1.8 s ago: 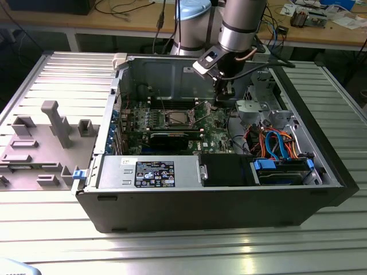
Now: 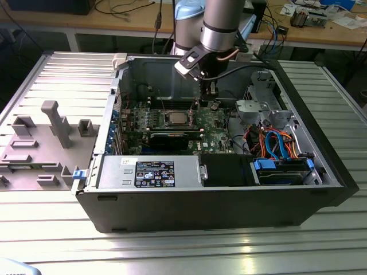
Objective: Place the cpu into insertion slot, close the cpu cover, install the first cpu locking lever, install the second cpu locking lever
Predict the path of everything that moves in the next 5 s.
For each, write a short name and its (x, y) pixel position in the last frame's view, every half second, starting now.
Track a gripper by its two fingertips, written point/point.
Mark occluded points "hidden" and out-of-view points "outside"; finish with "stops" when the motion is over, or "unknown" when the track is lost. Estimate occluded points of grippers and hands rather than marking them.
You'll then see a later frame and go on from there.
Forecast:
metal CPU socket cover: (193, 111) (190, 112) (186, 114) (183, 116) (180, 118) stops
gripper: (202, 106)/(202, 106) (200, 106)/(200, 106) (197, 106)/(197, 106) (190, 107)/(190, 106) (180, 110)/(179, 109) (175, 113)/(175, 113) (173, 116)/(173, 115) (172, 117)/(172, 117) (173, 117)/(173, 117) (179, 117)/(178, 117) (181, 116)/(180, 115)

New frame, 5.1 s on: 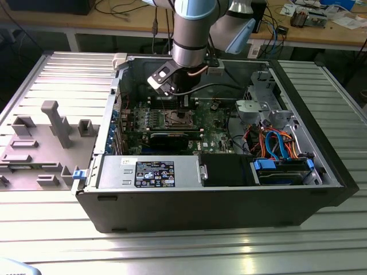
gripper: (181, 115)/(181, 115) (181, 111)/(181, 111) (181, 108)/(181, 108) stops

